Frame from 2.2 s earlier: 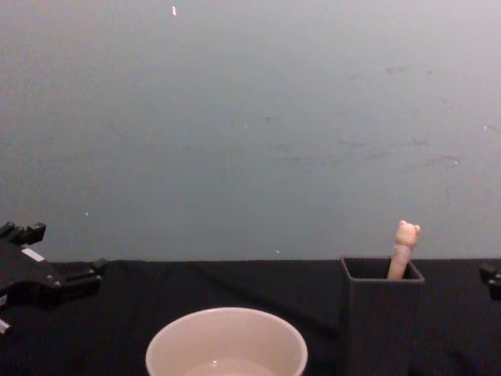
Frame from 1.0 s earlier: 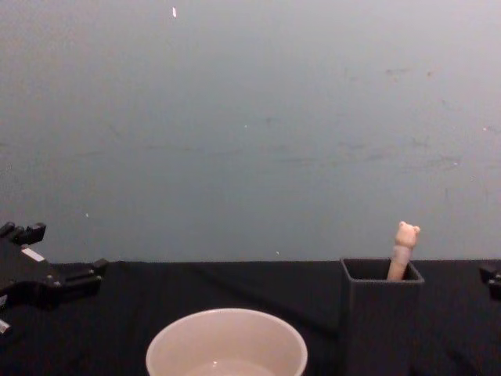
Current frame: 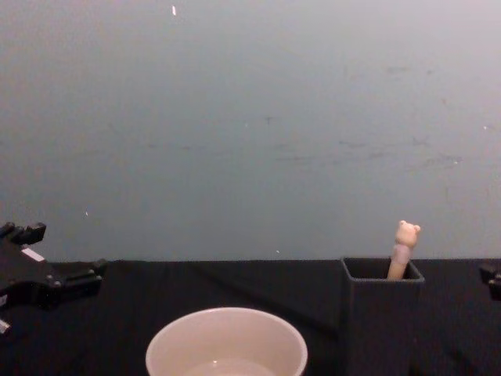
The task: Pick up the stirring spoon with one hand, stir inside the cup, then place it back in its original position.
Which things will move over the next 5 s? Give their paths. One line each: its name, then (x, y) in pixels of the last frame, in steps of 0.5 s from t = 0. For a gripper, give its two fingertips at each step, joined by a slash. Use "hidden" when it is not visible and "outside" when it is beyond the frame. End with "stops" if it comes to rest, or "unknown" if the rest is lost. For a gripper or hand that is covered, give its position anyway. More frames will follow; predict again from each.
spoon with bear-shaped handle: (390, 300) (390, 300) (390, 300) (390, 300) (390, 300) (390, 300) (391, 296) (391, 278) (391, 260) (397, 192) (345, 162)
robot's right gripper: (490, 272)/outside (468, 264)/outside (414, 261)/(459, 243) (378, 249)/(425, 238) (366, 245)/(414, 234) (369, 243)/(411, 233) (382, 240)/(401, 236) (388, 240)/(398, 237) (386, 206)/(397, 202) (404, 119)/(414, 116) (360, 78)/(371, 76)

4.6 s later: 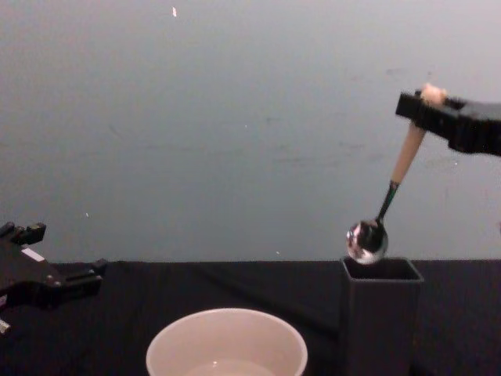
spoon with bear-shaped handle: (398, 175) (331, 158) (261, 244) (239, 278) (226, 305) (249, 304) (262, 321) (238, 332) (228, 318) (246, 303) (271, 310)
robot's right gripper: (406, 103)/(416, 101) (338, 83)/(348, 81) (258, 174)/(269, 165) (226, 233)/(237, 221) (208, 252)/(219, 240) (227, 250)/(237, 238) (262, 253)/(271, 240) (222, 281)/(232, 266) (212, 252)/(223, 241) (235, 242)/(245, 233) (266, 244)/(276, 235)

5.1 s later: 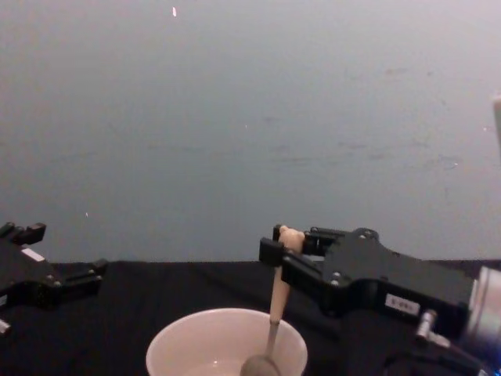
spoon with bear-shaped handle: (276, 313) (240, 340) (215, 320) (234, 301) (256, 301) (271, 324) (241, 336) (232, 319) (242, 305) (257, 307) (261, 322)
robot's right gripper: (267, 246)/(277, 237) (227, 276)/(237, 264) (202, 254)/(214, 245) (225, 239)/(236, 231) (245, 241)/(256, 233) (272, 256)/(282, 247) (221, 278)/(233, 268) (218, 244)/(229, 237) (234, 241)/(245, 234) (242, 239)/(253, 232) (266, 254)/(277, 245)

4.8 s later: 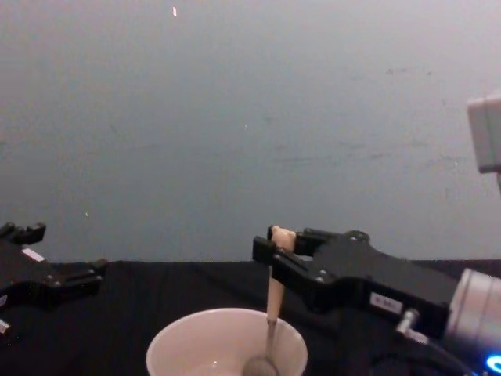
spoon with bear-shaped handle: (272, 312) (243, 338) (227, 326) (236, 307) (245, 287) (247, 257) (272, 196) (346, 145) (398, 159) (394, 204) (383, 245)
robot's right gripper: (261, 247)/(272, 238) (246, 267)/(257, 257) (204, 262)/(216, 252) (226, 239)/(237, 231) (231, 237)/(242, 229) (233, 210)/(245, 203) (258, 117)/(270, 112) (354, 48)/(365, 45) (399, 83)/(411, 80) (390, 133)/(402, 129) (376, 177)/(387, 174)

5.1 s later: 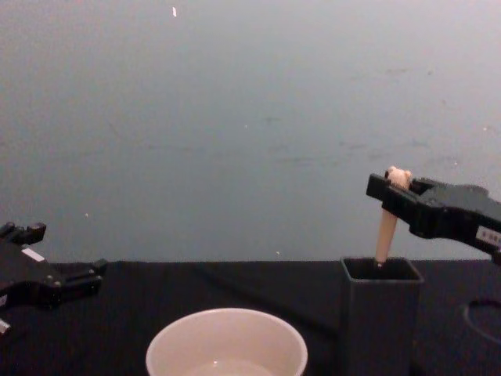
spoon with bear-shaped handle: (381, 254) (382, 276) (384, 287) (385, 295) (392, 296) (397, 298) stops
robot's right gripper: (376, 184)/(388, 181) (379, 210)/(391, 207) (381, 229)/(393, 227) (381, 231)/(393, 228) (370, 231)/(399, 224) (359, 234)/(410, 222) (400, 129)/(455, 126) (442, 225)/outside (428, 293)/(486, 274) stops

